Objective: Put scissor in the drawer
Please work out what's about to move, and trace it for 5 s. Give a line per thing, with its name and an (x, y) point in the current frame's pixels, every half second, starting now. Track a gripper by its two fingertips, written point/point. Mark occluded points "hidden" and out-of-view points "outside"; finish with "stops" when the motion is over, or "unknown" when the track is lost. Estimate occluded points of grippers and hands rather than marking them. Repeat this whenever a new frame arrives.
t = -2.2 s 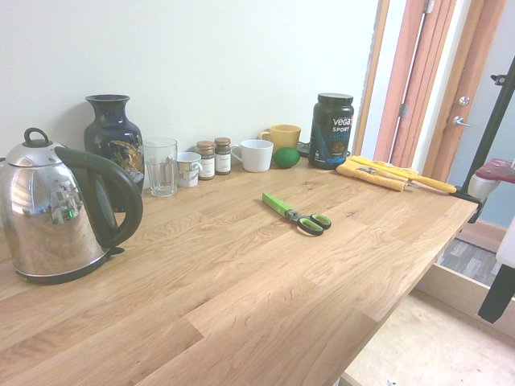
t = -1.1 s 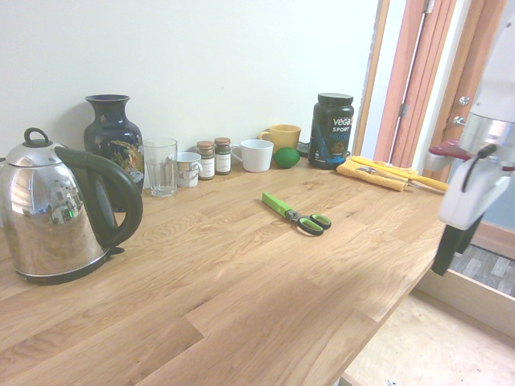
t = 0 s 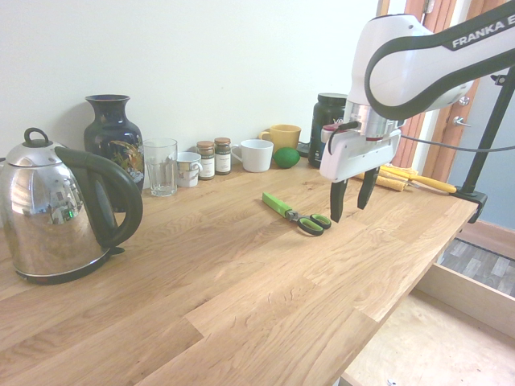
green and black scissors: (298, 215) (298, 215) (298, 215) (298, 215) (298, 215) (298, 215) (298, 215) (297, 216) (296, 217) (295, 219) (303, 194)
robot gripper: (336, 222)/(361, 209) (311, 219)/(336, 206) (295, 220)/(321, 208) (289, 225)/(316, 213) (286, 228)/(313, 215) (284, 227)/(310, 215) (280, 227)/(306, 215) (280, 226)/(302, 215) (281, 225)/(298, 217) (283, 224)/(293, 218) (291, 200)/(301, 195)

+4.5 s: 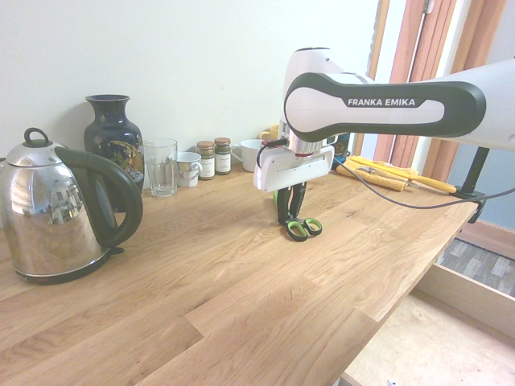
green and black scissors: (295, 219) (303, 194) (312, 170) (320, 146) (336, 129) (351, 114) (375, 97) (407, 113) (454, 146) (503, 205) (512, 278)
robot gripper: (283, 224)/(293, 218) (291, 200)/(301, 195) (298, 176)/(308, 172) (306, 153)/(316, 149) (322, 137)/(332, 133) (335, 122)/(346, 119) (358, 106)/(369, 103) (388, 122)/(399, 119) (443, 154)/(454, 149) outside outside

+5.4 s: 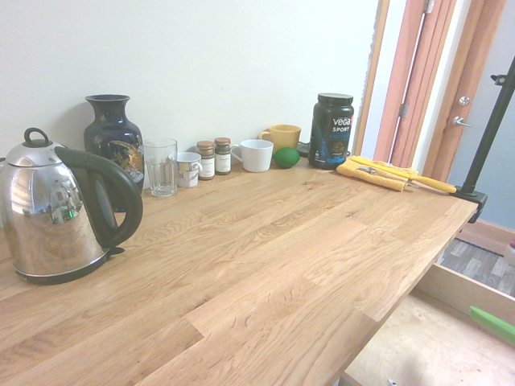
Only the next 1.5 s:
green and black scissors: (512, 335) (502, 376) (487, 384) (487, 384)

